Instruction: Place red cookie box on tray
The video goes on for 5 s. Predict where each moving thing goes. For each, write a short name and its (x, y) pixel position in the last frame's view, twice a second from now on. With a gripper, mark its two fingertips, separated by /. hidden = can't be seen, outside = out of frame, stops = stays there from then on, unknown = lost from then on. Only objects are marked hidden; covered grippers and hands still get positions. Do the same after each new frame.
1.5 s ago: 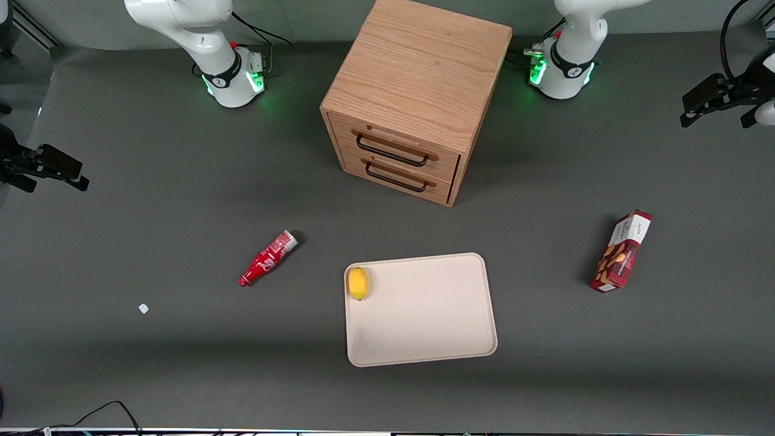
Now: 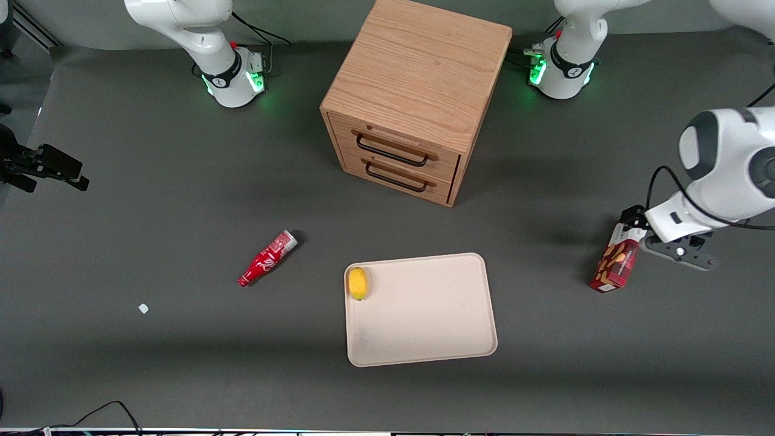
red cookie box: (621, 251) (621, 251) (621, 251) (624, 253) (646, 241) (599, 255) (515, 281) (485, 292) (481, 294) stops
gripper: (626, 229)/(665, 242) (604, 242)/(639, 255) (608, 247)/(630, 255) (618, 253)/(625, 255) (649, 244)/(656, 247) (598, 239)/(606, 239) (497, 284)/(504, 282) (476, 295)/(482, 294) (476, 296)/(482, 295) (473, 298)/(484, 297) (463, 306)/(497, 302)

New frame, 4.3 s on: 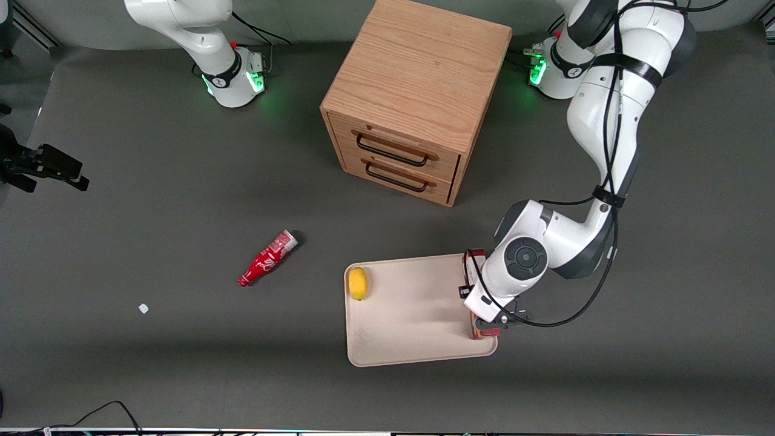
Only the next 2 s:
gripper: (476, 297)/(482, 296) (465, 304)/(495, 301) (477, 312)/(514, 307) (585, 261)/(628, 254) (660, 196)/(709, 194)

